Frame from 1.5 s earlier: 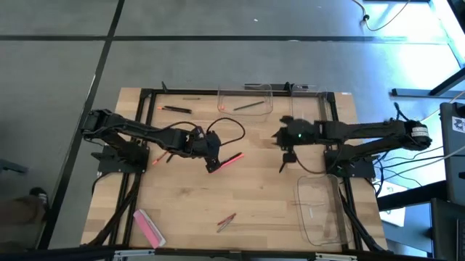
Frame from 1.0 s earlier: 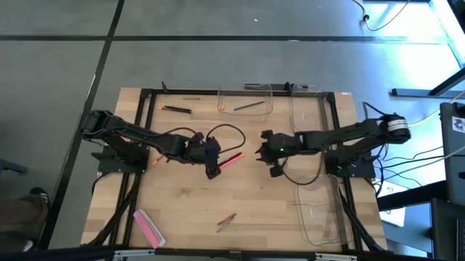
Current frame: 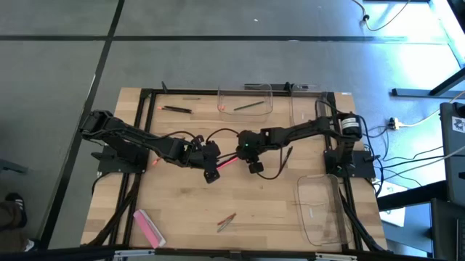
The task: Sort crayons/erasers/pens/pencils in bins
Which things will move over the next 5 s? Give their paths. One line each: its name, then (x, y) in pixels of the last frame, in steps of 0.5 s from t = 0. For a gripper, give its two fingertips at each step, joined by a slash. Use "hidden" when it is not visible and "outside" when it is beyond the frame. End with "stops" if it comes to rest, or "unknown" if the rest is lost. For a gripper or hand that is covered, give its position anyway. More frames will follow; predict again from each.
pink pencil: (229, 163) (230, 162) (231, 162) (232, 160) (232, 159) (233, 153) (234, 134) (237, 107) (239, 97) stops
robot's left gripper: (217, 156)/(219, 160) (217, 156)/(219, 160) (217, 156)/(219, 160) (217, 156)/(219, 160) (217, 156)/(219, 160) (217, 156)/(219, 160) (217, 156)/(219, 160) (218, 140)/(220, 144) (217, 136)/(220, 139) stops
robot's right gripper: (243, 159)/(241, 154) (242, 159)/(241, 154) (242, 160)/(241, 155) (242, 159)/(242, 157) (242, 158)/(242, 156) (243, 156)/(243, 154) (248, 136)/(248, 133) (256, 111)/(256, 108) (255, 102)/(256, 100) stops

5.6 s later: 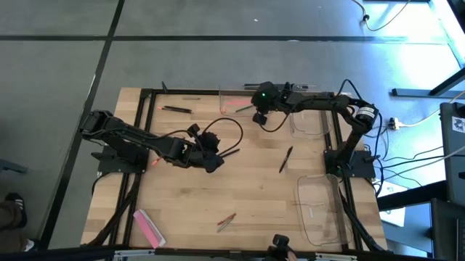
robot's left gripper: (217, 136)/(220, 140) (217, 139)/(220, 143) (216, 150)/(218, 154) (208, 160)/(209, 164) (210, 161)/(211, 165) (211, 157)/(212, 161) (211, 158)/(212, 162) stops
robot's right gripper: (256, 105)/(257, 102) (254, 102)/(256, 98) (254, 122)/(254, 117) (259, 151)/(257, 145) (260, 159)/(258, 153) stops

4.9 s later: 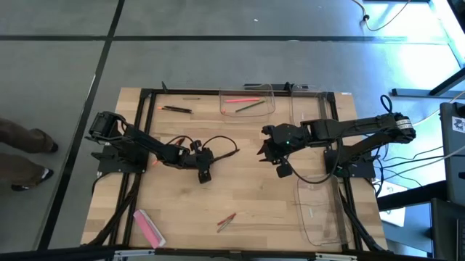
black pen: (227, 155) (227, 157) (228, 157) (229, 157) (236, 157) (241, 156) (245, 155) (245, 155) (245, 154) (245, 153) (251, 153)
robot's left gripper: (212, 160)/(212, 162) (212, 161)/(212, 161) (214, 161)/(214, 161) (215, 161)/(215, 161) (222, 160)/(222, 160) (228, 159)/(228, 159) stops
robot's right gripper: (260, 161)/(258, 155) (261, 161)/(259, 155) (265, 156)/(263, 150) (270, 159)/(268, 154) (267, 159)/(265, 152) (260, 158)/(259, 148) (252, 158)/(251, 148) (249, 157)/(248, 147) (249, 153)/(249, 149) stops

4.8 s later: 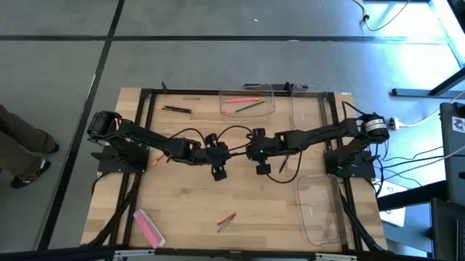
black pen: (246, 153) (260, 152) (275, 152) (291, 163) (309, 191) (315, 202) hidden hidden hidden hidden hidden
robot's left gripper: (230, 156)/(231, 158) (229, 159)/(230, 163) (227, 159)/(228, 163) (231, 163)/(231, 167) (236, 174)/(235, 178) (238, 176)/(238, 181) (240, 182)/(239, 186) (239, 185)/(238, 190) (239, 185)/(238, 190) (234, 178)/(234, 182) (213, 160)/(214, 163)
robot's right gripper: (249, 153)/(249, 150) (254, 149)/(254, 147) (279, 150)/(280, 148) (298, 175)/(299, 174) (316, 202)/(318, 201) (320, 211)/(322, 211) (315, 211)/(317, 210) (312, 213)/(314, 213) (310, 213)/(315, 212) (310, 210)/(315, 209) (301, 201)/(305, 198)

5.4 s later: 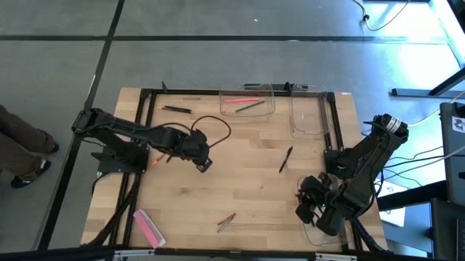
robot's left gripper: (200, 152)/(203, 155) (213, 179)/(214, 182) (220, 207)/(220, 211) (224, 214)/(224, 218) (223, 216)/(223, 220) (226, 221)/(227, 225) (220, 215)/(222, 219) (221, 217)/(222, 221) (224, 217)/(225, 221) (223, 217)/(224, 221) (222, 213)/(223, 217)
robot's right gripper: (296, 195)/(299, 191) (295, 195)/(297, 190) (292, 194)/(294, 190) (290, 198)/(291, 193) stops

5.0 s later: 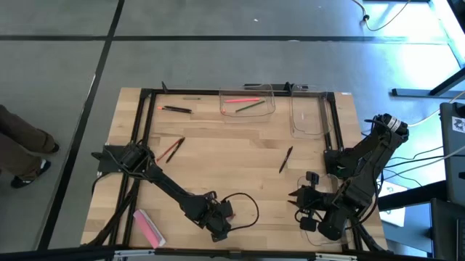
red crayon: (227, 219) (226, 218) (226, 217) (226, 217) (226, 217) (235, 211) (244, 206) (246, 203) (248, 200) stops
robot's left gripper: (222, 213)/(223, 217) (221, 211)/(222, 214) (222, 213)/(222, 213) (222, 213)/(222, 213) (222, 214)/(222, 214) (227, 210)/(227, 210) (239, 204)/(239, 204) (241, 200)/(241, 200) stops
robot's right gripper: (288, 200)/(289, 195) (288, 201)/(289, 195) (288, 201)/(289, 195) (288, 201)/(289, 195) (288, 201)/(289, 195) (288, 200)/(289, 195) (281, 202)/(280, 197) (268, 203)/(267, 193) (256, 201)/(255, 192) (254, 203)/(252, 194) (252, 199)/(251, 194)

